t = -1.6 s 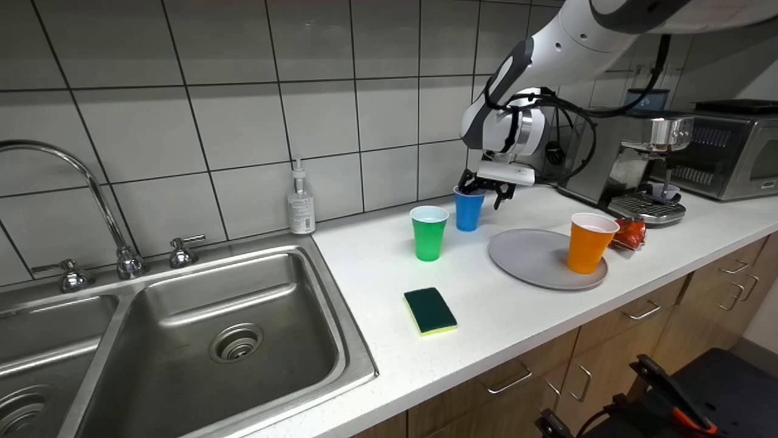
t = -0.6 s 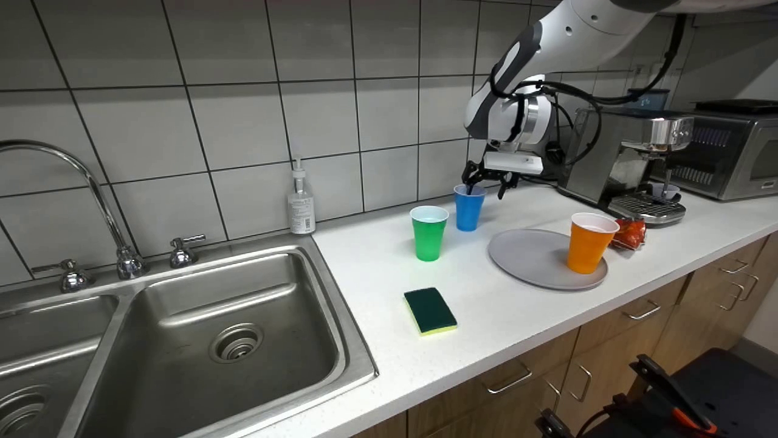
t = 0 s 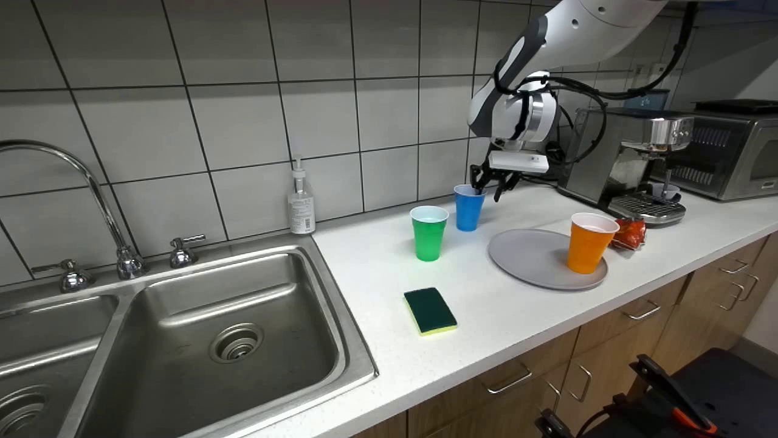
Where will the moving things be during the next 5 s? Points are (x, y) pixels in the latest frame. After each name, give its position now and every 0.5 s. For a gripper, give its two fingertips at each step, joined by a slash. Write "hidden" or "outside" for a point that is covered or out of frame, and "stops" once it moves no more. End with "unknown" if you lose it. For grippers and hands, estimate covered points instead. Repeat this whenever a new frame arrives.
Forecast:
blue plastic cup: (468, 208) (470, 205) (472, 201) (481, 199) (495, 197) (512, 207) (520, 212) (522, 217) (523, 222) stops
gripper: (495, 200)/(478, 200) (487, 202)/(486, 202) (486, 195)/(485, 195) (495, 190)/(493, 190) (509, 190)/(508, 190) (526, 198)/(525, 198) (535, 203)/(534, 203) (538, 208)/(537, 208) (536, 213)/(535, 213) (541, 213)/(530, 213) (549, 201)/(523, 202)

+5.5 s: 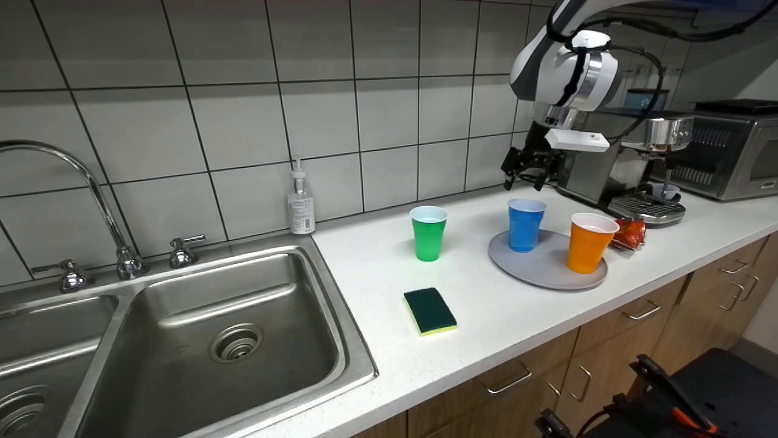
gripper: (535, 189)/(509, 190) (508, 186)/(481, 186) (488, 189)/(461, 190) (472, 196)/(446, 198) (473, 198)/(446, 200) (473, 198)/(446, 200) (469, 199)/(443, 201) (465, 203)/(439, 207) (463, 210)/(438, 216) (461, 214)/(437, 220) (457, 216)/(430, 222)

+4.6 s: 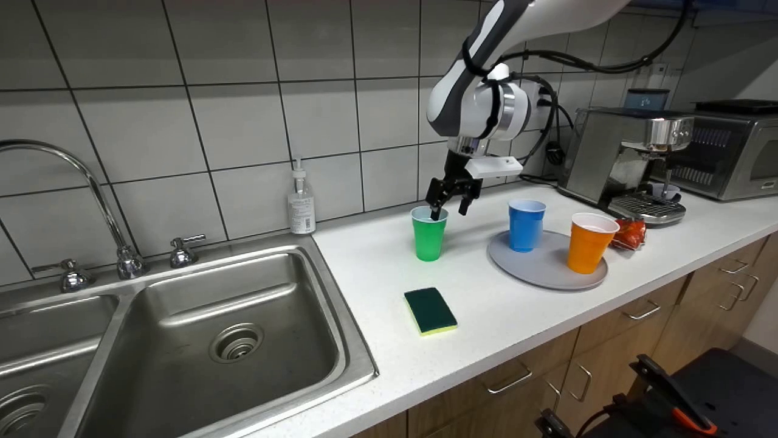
green plastic cup: (428, 232) (428, 232) (428, 232) (429, 232) (432, 231) (437, 226) (443, 221) (460, 216) (481, 211) (497, 214) (513, 217)
gripper: (460, 214)/(436, 221) (456, 217)/(429, 222) (457, 219)/(430, 224) (449, 224)/(439, 226) (446, 224)/(445, 224) (455, 217)/(454, 218) (462, 210)/(461, 210) (472, 210)/(470, 210) (501, 205)/(499, 205) (522, 207)/(521, 207) (538, 212)/(536, 211)

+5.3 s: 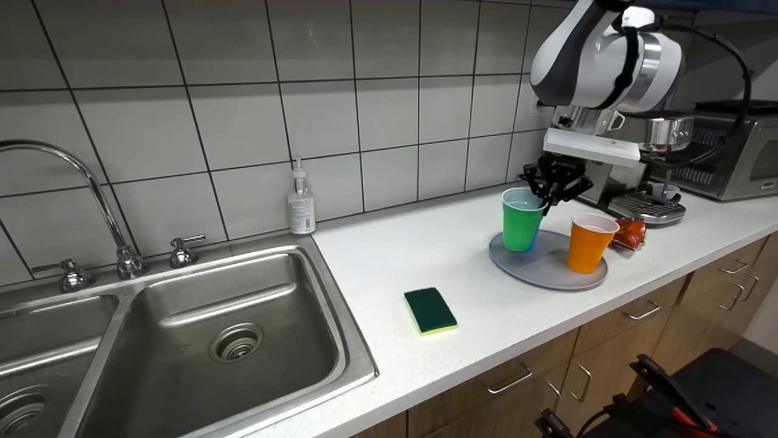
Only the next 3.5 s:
green plastic cup: (521, 219) (528, 227) (538, 235) (540, 242) (542, 246) stops
gripper: (543, 214)/(541, 214) (551, 222)/(549, 221) (560, 230)/(558, 229) (561, 237)/(559, 237) (568, 240)/(549, 235) (581, 237)/(538, 229) (575, 221)/(531, 212) (567, 208)/(524, 203)

